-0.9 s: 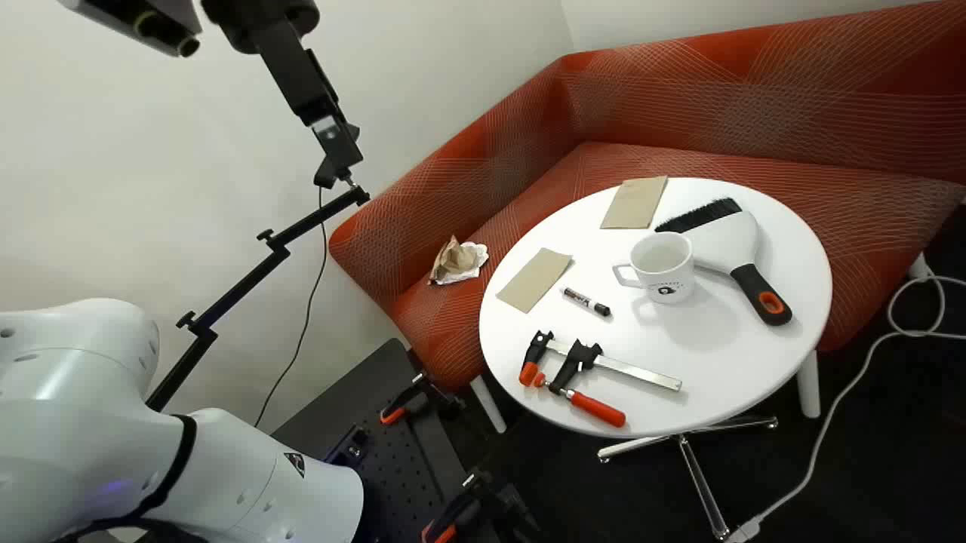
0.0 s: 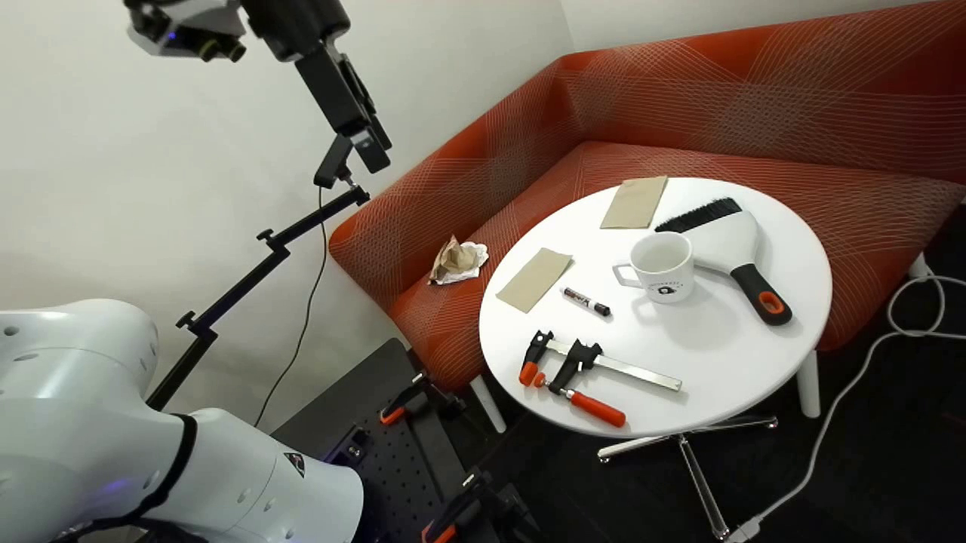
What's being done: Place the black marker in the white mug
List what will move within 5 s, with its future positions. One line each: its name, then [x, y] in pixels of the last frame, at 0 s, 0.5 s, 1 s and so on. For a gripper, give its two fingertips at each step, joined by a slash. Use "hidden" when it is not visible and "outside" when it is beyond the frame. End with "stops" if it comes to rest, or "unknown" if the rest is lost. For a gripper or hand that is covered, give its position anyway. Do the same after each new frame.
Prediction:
black marker: [587, 302] [587, 302] [587, 302] [587, 302] [587, 302] [587, 302] [587, 302] [587, 302] [587, 302] [582, 295] [571, 280]
gripper: [385, 167]/[386, 150] [456, 205]/[464, 169] [493, 252]/[509, 209] [496, 253]/[513, 211] [509, 264]/[531, 223] [535, 290]/[557, 252] [553, 311]/[574, 274] [567, 320]/[587, 284] [579, 319]/[597, 285] [591, 320]/[601, 302] [588, 310]/[592, 302]

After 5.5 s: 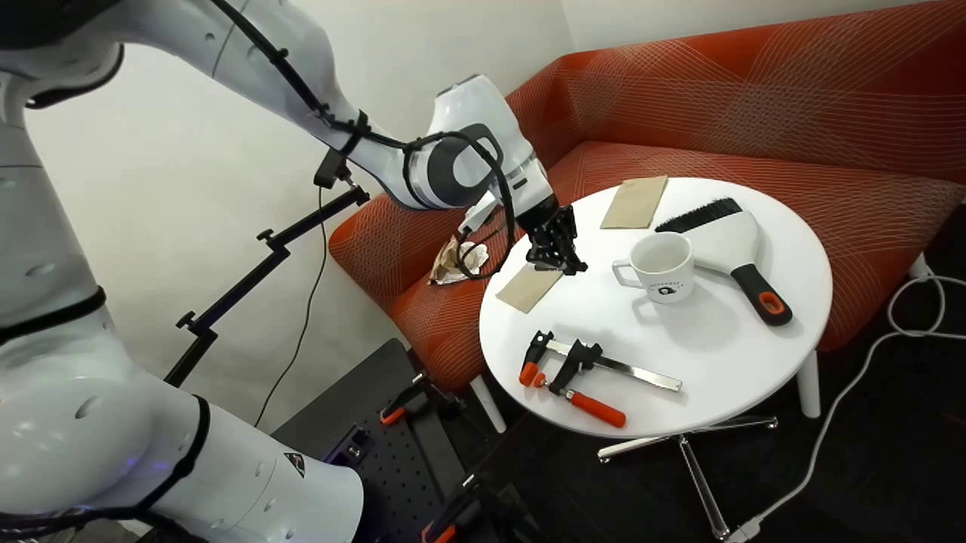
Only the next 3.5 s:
black marker: [560, 267] [581, 229] [612, 207] [638, 199] [652, 219] [664, 235] [666, 245] [663, 250]
gripper: [573, 274]/[577, 267] [593, 230]/[598, 221] [624, 206]/[629, 197] [647, 194]/[653, 184] [662, 215]/[668, 206] [674, 234]/[679, 226] [681, 242]/[686, 233] [661, 255]/[673, 233]

